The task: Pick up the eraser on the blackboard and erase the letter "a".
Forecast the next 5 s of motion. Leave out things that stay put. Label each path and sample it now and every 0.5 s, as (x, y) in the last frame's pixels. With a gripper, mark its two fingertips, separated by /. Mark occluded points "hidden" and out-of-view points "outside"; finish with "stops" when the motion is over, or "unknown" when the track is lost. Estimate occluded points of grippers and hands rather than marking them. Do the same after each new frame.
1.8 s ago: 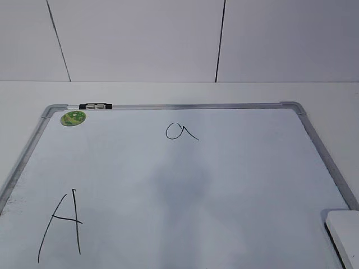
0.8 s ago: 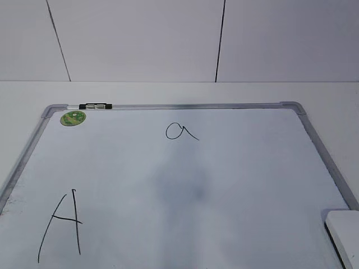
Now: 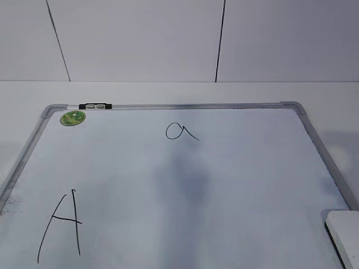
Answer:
robot's left gripper: outside outside outside (7, 148)/(20, 149) (14, 156)/(26, 158) (16, 161)/(28, 162) (23, 162)/(24, 162) stops
robot's right gripper: outside outside outside outside outside outside outside outside outside (355, 258)/outside (344, 264)/outside

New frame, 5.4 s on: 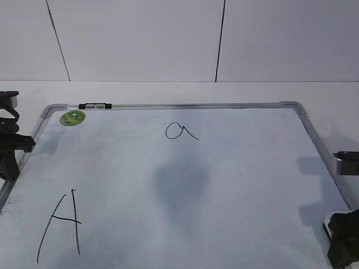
white eraser with black felt: (356, 250) (355, 249) (350, 238) (328, 182) (282, 147) (227, 131) (206, 131) (175, 141) (171, 142) (180, 137) (184, 135)
robot's right gripper: outside outside (336, 260)/outside (310, 192)/(344, 192) (262, 141)/(291, 140) (210, 130)/(234, 127) (198, 130)/(221, 125) (148, 148)/(172, 140) (168, 138)/(191, 131) (182, 132)/(205, 126) (141, 153)/(164, 141)

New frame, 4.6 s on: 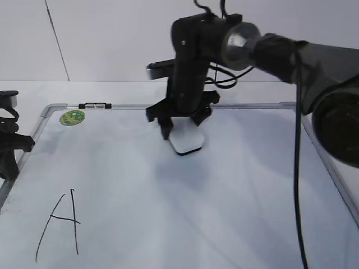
white eraser with black felt: (183, 136) (185, 134) (190, 127) (200, 115) (223, 100) (284, 138) (327, 149) (329, 153) (325, 159) (323, 162) (321, 164)
robot's right gripper: (164, 140)/(187, 132) (148, 148)/(171, 138) (181, 131)/(204, 126) (180, 105)/(204, 102) (199, 93)/(225, 89) (259, 136)/(290, 133) (306, 151)/(337, 153) (310, 161)/(338, 162) (304, 169)/(332, 170) (301, 169)/(329, 169) (300, 169)/(330, 170)

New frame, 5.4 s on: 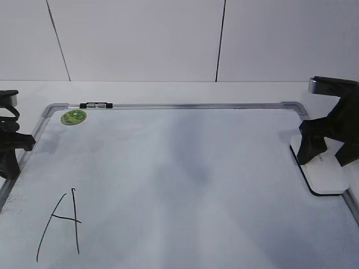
robot's left gripper: (25, 161)/(26, 161) (25, 161)/(26, 161) (19, 160)/(29, 160) (3, 134)/(17, 135) outside outside outside stops
robot's right gripper: (302, 167)/(335, 168) (310, 137)/(343, 138) (311, 117)/(341, 120) (341, 90)/outside outside outside outside stops

